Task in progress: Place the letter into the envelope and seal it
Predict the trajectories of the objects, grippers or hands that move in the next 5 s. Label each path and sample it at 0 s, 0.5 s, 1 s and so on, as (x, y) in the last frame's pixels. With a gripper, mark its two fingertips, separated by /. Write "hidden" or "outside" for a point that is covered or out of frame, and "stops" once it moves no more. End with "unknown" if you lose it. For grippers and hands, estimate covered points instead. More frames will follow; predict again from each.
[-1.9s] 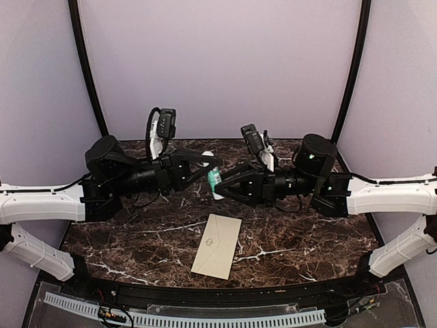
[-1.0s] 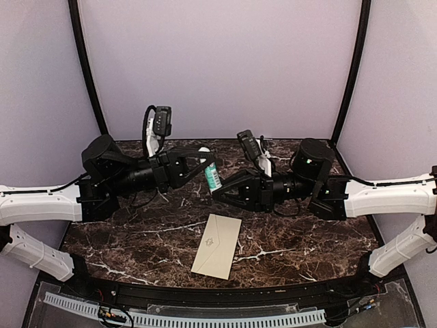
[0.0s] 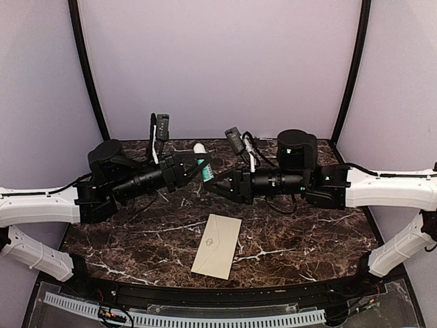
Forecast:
green and white glue stick: (204, 165) (202, 168) (198, 170) (189, 170) (183, 170) (182, 170) (185, 160) (189, 166) (189, 166) (188, 167) (186, 169)
robot's left gripper: (208, 158)/(211, 159) (204, 168)/(209, 168) (201, 156)/(203, 156) (196, 156)/(192, 159) (191, 162)/(186, 165) (190, 163)/(184, 166) (192, 154)/(190, 156) (193, 160)/(197, 162) (195, 160)/(197, 162) (195, 159)/(194, 163) (193, 161)/(190, 165)
robot's right gripper: (205, 183)/(208, 181) (202, 190)/(207, 188) (228, 171)/(239, 165) (204, 184)/(206, 175) (183, 191)/(182, 182) (176, 191)/(176, 187) (178, 177)/(180, 174) (182, 179)/(188, 178) (190, 179)/(200, 176) (198, 180)/(201, 175) (182, 190)/(184, 184)

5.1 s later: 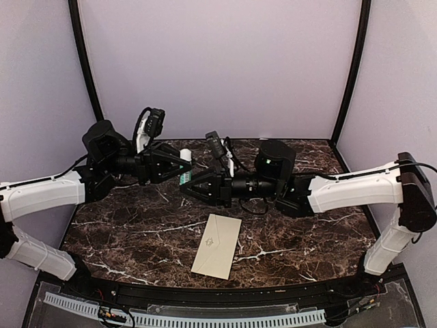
green and white glue stick: (186, 170) (186, 168) (188, 162) (190, 167) (184, 164) (179, 167) (178, 168) (178, 169) (179, 166) (180, 158) (180, 157)
robot's left gripper: (193, 161)/(190, 165) (193, 160)/(191, 164) (194, 156)/(197, 160) (194, 159)/(197, 162) (190, 155)/(189, 158) (186, 158)/(183, 162) (186, 158)/(182, 163) (186, 160)/(182, 164) (187, 158)/(185, 162) (187, 149)/(190, 153) (186, 152)/(190, 154)
robot's right gripper: (181, 189)/(182, 185) (181, 186)/(182, 183) (181, 177)/(186, 175) (184, 180)/(194, 175) (200, 171)/(208, 162) (186, 188)/(188, 177) (176, 183)/(177, 176) (173, 187)/(173, 182) (175, 184)/(176, 181) (176, 170)/(181, 168) (177, 173)/(187, 168)

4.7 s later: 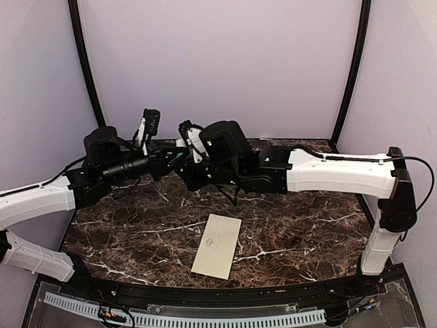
green and white glue stick: (181, 156) (179, 158) (179, 162) (177, 165) (174, 167) (177, 161) (180, 155) (181, 150) (180, 140) (176, 133) (173, 135)
robot's left gripper: (185, 149)/(189, 152) (181, 149)/(184, 151) (186, 154)/(182, 158) (182, 157)/(177, 161) (182, 158)/(177, 162) (184, 154)/(181, 158) (185, 144)/(187, 147) (183, 144)/(187, 144) (181, 134)/(184, 132) (180, 120)/(177, 120) (179, 124)/(175, 124)
robot's right gripper: (177, 168)/(182, 166) (183, 175)/(198, 166) (185, 183)/(188, 173) (175, 187)/(175, 179) (171, 190)/(171, 185) (174, 185)/(175, 181) (178, 168)/(183, 166) (180, 165)/(186, 163) (194, 150)/(203, 146) (192, 157)/(192, 153) (176, 161)/(176, 158)

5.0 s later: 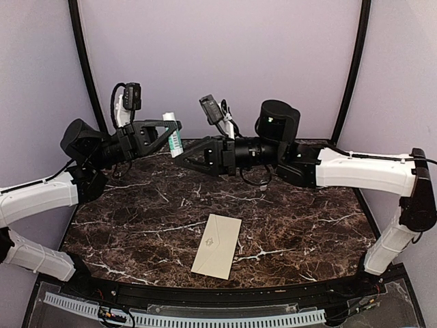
green and white glue stick: (173, 135) (169, 134) (169, 135) (174, 140) (179, 145) (185, 152) (191, 162) (195, 167) (196, 167) stops
robot's left gripper: (179, 124)/(175, 124) (175, 123)/(172, 124) (176, 123)/(172, 124) (179, 122)/(181, 123) (182, 137)/(186, 137) (184, 140)/(188, 140) (197, 155)/(200, 157) (201, 160)/(204, 162) (199, 159)/(203, 161) (199, 159)/(203, 162) (198, 175)/(204, 179)
robot's right gripper: (176, 161)/(176, 158) (172, 158)/(171, 155) (170, 157)/(170, 156) (172, 150)/(174, 149) (177, 161)/(182, 160) (199, 154)/(212, 152) (210, 127)/(221, 130) (190, 143)/(204, 145) (187, 149)/(198, 149) (191, 150)/(196, 150) (192, 148)/(197, 148)

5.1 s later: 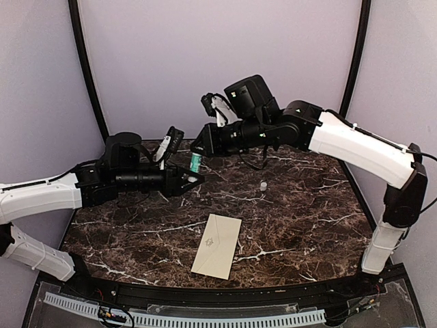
green and white glue stick: (195, 163) (196, 163) (186, 156) (173, 150) (171, 151) (170, 151) (170, 151) (170, 151) (170, 151) (178, 160) (192, 176)
small white cap: (264, 186) (264, 186) (264, 186) (264, 186) (264, 186) (264, 186) (264, 186) (264, 186) (264, 186) (258, 178) (249, 164)
robot's left gripper: (198, 176)/(204, 179) (199, 175)/(203, 177) (197, 172)/(200, 174) (174, 154)/(177, 156) (173, 162)/(175, 165) (173, 161)/(175, 164) (173, 161)/(175, 164) (173, 161)/(175, 164) (173, 161)/(175, 164) (173, 162)/(175, 164) (184, 172)/(185, 175)
robot's right gripper: (192, 148)/(197, 148) (192, 147)/(197, 147) (199, 147)/(216, 148) (252, 161)/(269, 161) (259, 185)/(274, 182) (262, 187)/(272, 185) (259, 183)/(267, 182) (262, 183)/(267, 182) (262, 184)/(268, 183) (263, 184)/(267, 183) (255, 150)/(260, 150)

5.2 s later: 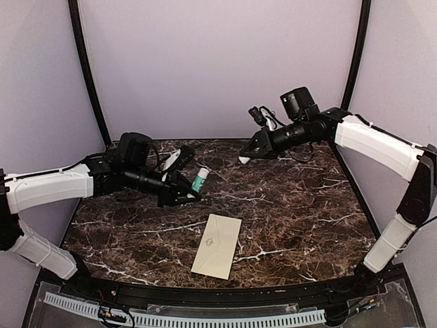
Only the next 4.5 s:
green and white glue stick: (198, 183) (200, 186) (201, 190) (202, 191) stops
small white cap: (244, 158) (234, 164) (224, 171) (218, 175) stops
robot's left gripper: (198, 192)/(199, 197) (201, 199)/(202, 204) (202, 200)/(203, 205) stops
robot's right gripper: (241, 154)/(244, 155) (218, 169)/(221, 170) (215, 170)/(217, 171) (214, 171)/(216, 172) stops

